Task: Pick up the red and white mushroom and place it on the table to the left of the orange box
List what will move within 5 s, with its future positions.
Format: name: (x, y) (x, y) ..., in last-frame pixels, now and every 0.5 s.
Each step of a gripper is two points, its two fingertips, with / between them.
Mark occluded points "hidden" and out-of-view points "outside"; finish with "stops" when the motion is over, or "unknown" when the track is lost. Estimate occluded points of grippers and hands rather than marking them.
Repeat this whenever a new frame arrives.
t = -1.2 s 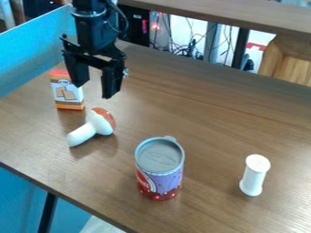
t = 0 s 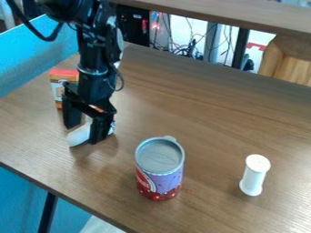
red and white mushroom: (94, 126) (94, 126) (96, 128) (92, 119) (69, 99) (32, 92) (8, 98) (7, 111) (5, 116) stops
black robot gripper: (70, 127)/(95, 143) (67, 133)/(91, 150) (71, 140)/(89, 152) (68, 135)/(80, 142) (46, 118)/(59, 123) (15, 109)/(27, 114) (0, 115)/(7, 119) (0, 128)/(6, 132) (0, 134)/(3, 138) (0, 112)/(18, 115) (8, 94)/(35, 97)

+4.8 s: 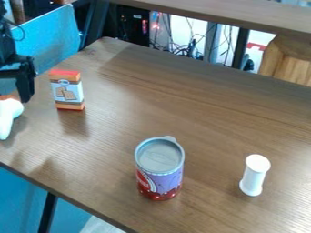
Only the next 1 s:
black robot gripper: (0, 99)/(26, 102) (20, 87)/(48, 90) (40, 75)/(70, 78)

